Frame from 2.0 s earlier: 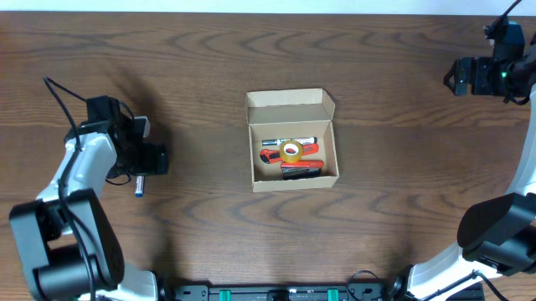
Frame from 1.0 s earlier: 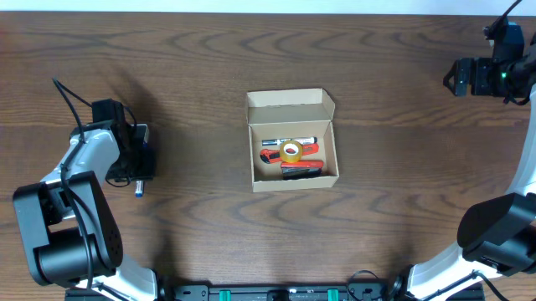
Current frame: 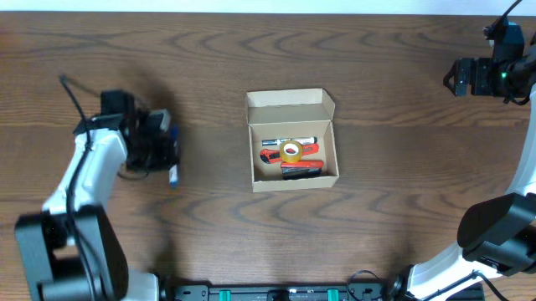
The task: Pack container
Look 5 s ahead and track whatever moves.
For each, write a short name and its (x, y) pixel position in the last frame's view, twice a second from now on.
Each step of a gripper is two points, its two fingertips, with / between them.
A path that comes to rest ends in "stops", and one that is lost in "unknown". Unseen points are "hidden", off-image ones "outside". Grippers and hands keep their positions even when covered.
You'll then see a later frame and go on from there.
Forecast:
blue-capped marker: (173, 156) hidden hidden hidden (285, 173) stops
robot's left gripper: (177, 156)/(179, 156) (261, 120)/(262, 121) (292, 140)/(292, 142) (288, 158)/(287, 161) (284, 144)/(285, 171) (277, 89)/(291, 128) (185, 57)/(222, 80) (180, 105)/(199, 112) (181, 126)/(182, 126) (194, 125)/(194, 124) (212, 128)/(213, 128)
robot's right gripper: (448, 80)/(493, 81) (448, 80)/(493, 82) (448, 80)/(493, 82) (448, 80)/(492, 82) (448, 81)/(492, 82) (443, 78)/(485, 79) (437, 77)/(455, 77) (426, 93)/(426, 93) (409, 119)/(409, 119) (377, 111)/(377, 111) (349, 120)/(349, 120)

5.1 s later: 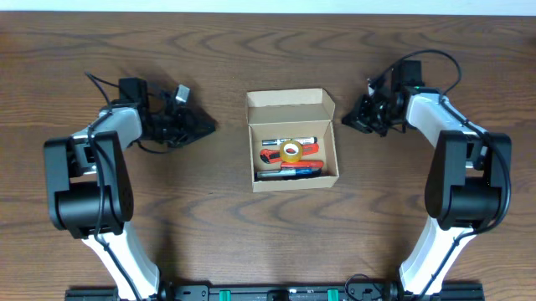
cardboard box with hinged lid: (292, 140) (292, 140) (292, 140) (292, 140) (290, 133) (284, 126) (286, 136) (290, 149) (292, 156) stops
robot's left gripper: (217, 128)/(218, 128) (232, 121)/(232, 121) (238, 129)/(238, 129) (246, 128)/(246, 127) (249, 115)/(249, 115) (252, 114)/(252, 114) (262, 101)/(263, 100) (282, 162)/(283, 162) (244, 145)/(259, 155) (184, 128)/(214, 138) (185, 124)/(213, 132)
robot's right gripper: (344, 121)/(344, 121) (335, 118)/(335, 118) (325, 116)/(325, 116) (323, 111)/(323, 111) (317, 99)/(317, 99) (309, 89)/(309, 89) (306, 88)/(306, 88) (316, 84)/(316, 84) (348, 54)/(348, 54) (364, 40)/(364, 38) (387, 38)/(387, 38)

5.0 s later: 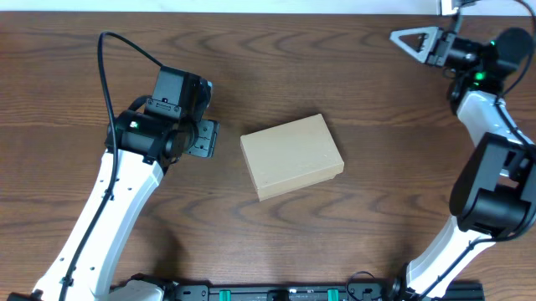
robot's left gripper: (185, 124)/(213, 132) (184, 120)/(213, 129) (169, 119)/(206, 129) (135, 127)/(173, 130) (134, 127)/(172, 130) (134, 127)/(172, 130) (134, 131)/(172, 134) (133, 133)/(172, 137) (137, 134)/(182, 138) (116, 114)/(164, 114) (127, 154)/(173, 153)
robot's right gripper: (387, 38)/(387, 38) (357, 77)/(359, 80) (381, 101)/(390, 100) (342, 109)/(351, 103) (315, 143)/(315, 143) (307, 154)/(307, 154) (309, 165)/(309, 165) (308, 169)/(308, 169) (292, 143)/(312, 138) (366, 85)/(408, 89) (382, 114)/(427, 121)

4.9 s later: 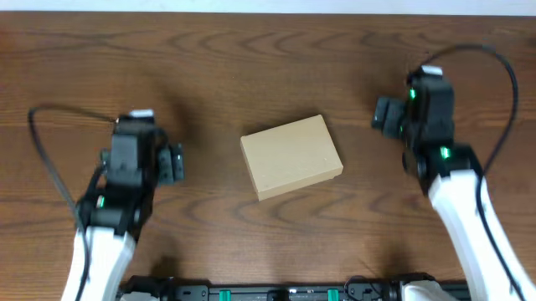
robot's left gripper: (127, 148)/(172, 148) (129, 175)/(175, 175) (130, 179)/(176, 178) stops
robot's right gripper: (382, 102)/(426, 108) (386, 164)/(430, 172) (387, 177)/(432, 186) (386, 177)/(431, 186) (389, 172)/(434, 182) (386, 162)/(433, 164) (375, 168)/(422, 165) (371, 171)/(417, 165) stops

